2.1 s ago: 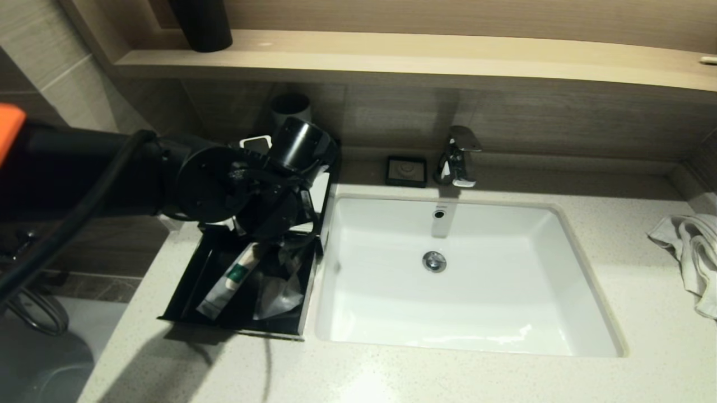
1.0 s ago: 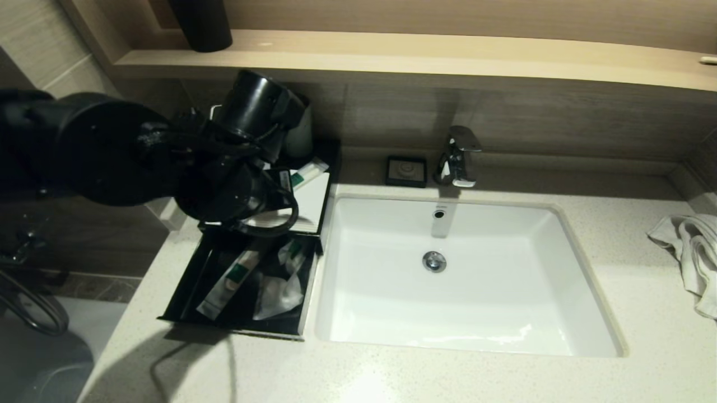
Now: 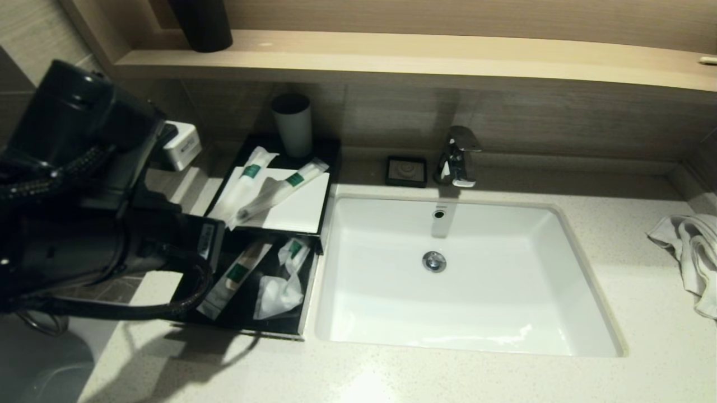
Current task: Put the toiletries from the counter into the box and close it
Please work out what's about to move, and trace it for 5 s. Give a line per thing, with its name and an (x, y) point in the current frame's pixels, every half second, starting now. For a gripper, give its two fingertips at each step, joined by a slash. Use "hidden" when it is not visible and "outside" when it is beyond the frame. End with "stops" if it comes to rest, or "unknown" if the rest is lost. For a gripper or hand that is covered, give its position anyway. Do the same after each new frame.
white wrapped toothbrush packet: (241, 189) (198, 222) (165, 240) (156, 271) (152, 299) (180, 300) (204, 290) (220, 282) (232, 276) (238, 269) (241, 264)
robot's left gripper: (205, 232)/(207, 232) (153, 264)/(156, 265) (110, 288)/(113, 289) (87, 337)/(89, 338) (85, 358)/(87, 359) (128, 348)/(131, 349) (158, 333)/(161, 334) (179, 323)/(182, 323) (208, 311)/(210, 311) (214, 303)/(216, 303) (225, 294)/(227, 295)

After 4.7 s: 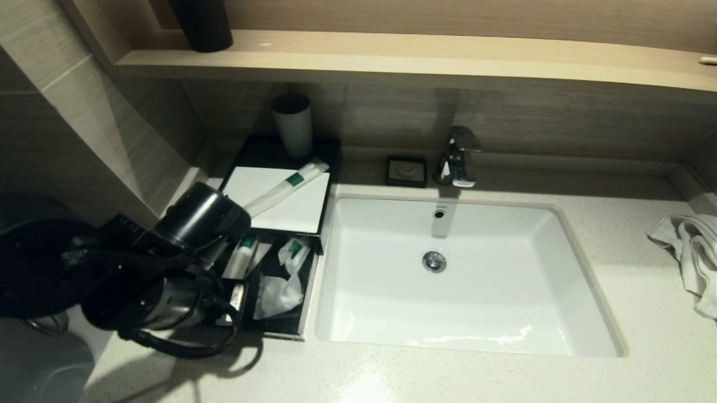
robot's left gripper: (218, 300)/(220, 300) (228, 290)/(230, 290) (228, 287)/(230, 287) (234, 281)/(236, 282) (215, 277)/(252, 281) (198, 259)/(255, 266) (207, 238)/(248, 243) (233, 217)/(235, 217) (235, 197)/(237, 197) (230, 186)/(231, 186) (231, 188)/(235, 189)

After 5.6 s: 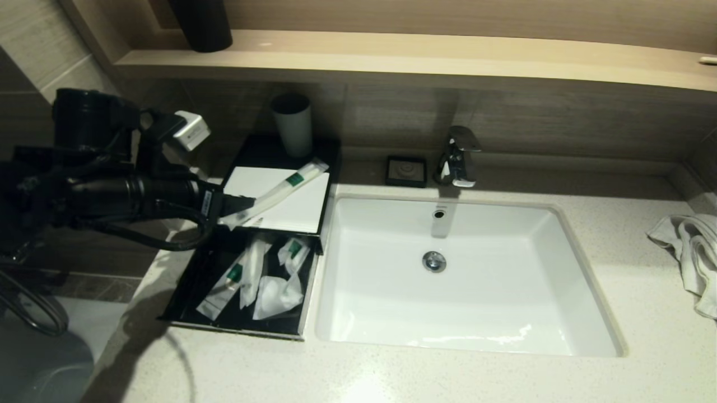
robot's left gripper: (218, 187)/(251, 201) (213, 195)/(252, 215) (215, 198)/(256, 221) (218, 201)/(258, 226) (220, 200)/(260, 225) (224, 204)/(261, 234) (225, 203)/(263, 233) (226, 202)/(263, 232) (230, 202)/(260, 225) (245, 214)/(246, 215) (243, 212)/(244, 213)

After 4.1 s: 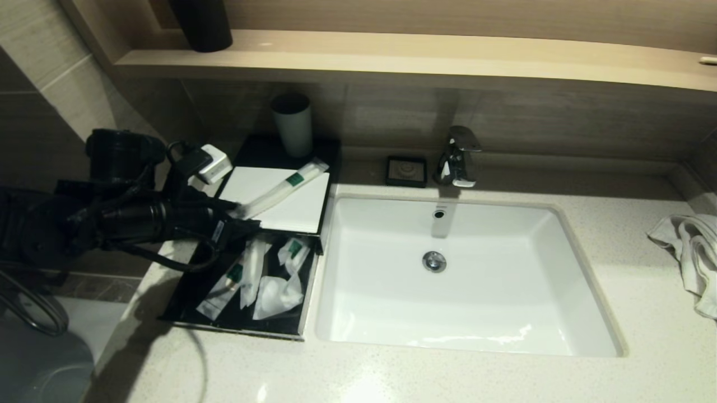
white wrapped toothbrush packet: (277, 194) (275, 192) (264, 192) (241, 193) (218, 195) (175, 224) (157, 269) (159, 307) (181, 304) (203, 284) (216, 268)
robot's left gripper: (233, 205)/(257, 223) (244, 214)/(245, 215) (242, 209)/(243, 210) (229, 200)/(230, 201) (184, 213)/(185, 214) (128, 247)/(130, 247) (100, 302)/(102, 302) (96, 359)/(98, 359) (133, 337)/(135, 337) (177, 302)/(178, 302) (198, 281)/(199, 281)

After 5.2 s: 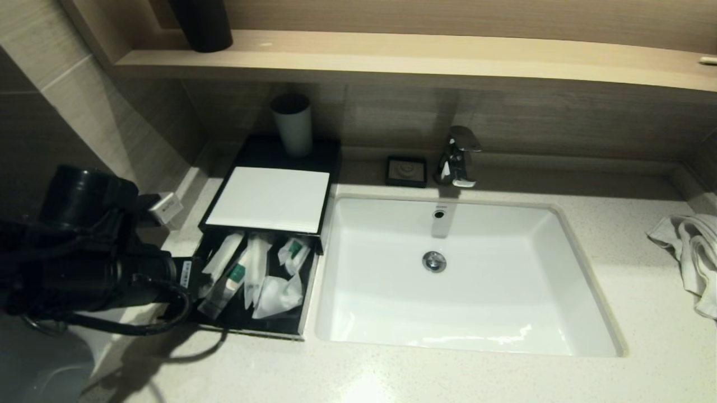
robot's left gripper: (204, 277)/(205, 277) (213, 273)/(214, 273) (216, 271)/(219, 271) (199, 267)/(235, 268) (185, 229)/(227, 229) (184, 236)/(186, 236) (165, 300)/(167, 300) (160, 354)/(162, 355) (166, 369)/(168, 370) (177, 365)/(179, 365) (191, 346)/(193, 346)

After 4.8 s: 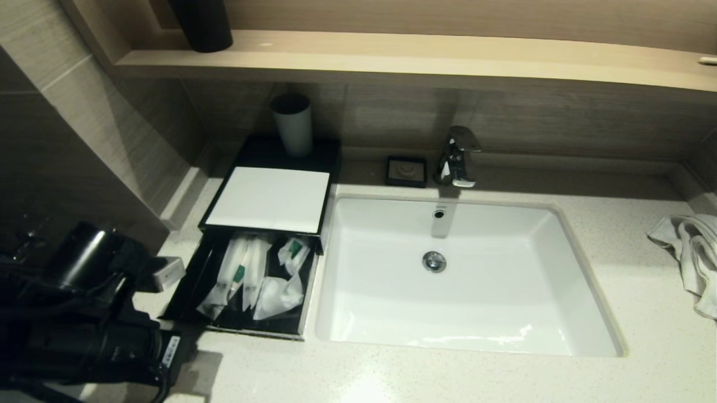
white wrapped toothbrush packet: (255, 266) (255, 265) (256, 261) (261, 245) (265, 233) (269, 223) hidden hidden hidden hidden hidden
white wrapped toothbrush packet: (232, 266) (231, 265) (231, 261) (236, 246) (239, 234) hidden hidden hidden hidden hidden hidden
black box drawer: (242, 282) (243, 280) (245, 275) (251, 260) (255, 247) (259, 236) (263, 226) (266, 217) (268, 212) stops
clear wrapped comb packet: (233, 280) (234, 278) (236, 274) (242, 258) (246, 247) hidden hidden hidden hidden hidden hidden
crumpled white toiletry packet: (282, 281) (282, 280) (283, 277) (286, 265) (289, 253) (291, 243) (294, 233) (295, 228) hidden hidden hidden
robot's left gripper: (186, 353)/(187, 354) (197, 338)/(199, 338) (202, 320)/(204, 321) (210, 301)/(211, 301) (219, 285)/(220, 285) (223, 272)/(225, 272) (229, 260)/(231, 260) (227, 247)/(228, 247) (226, 241)/(227, 241) (226, 236)/(228, 236) (217, 244)/(218, 244)

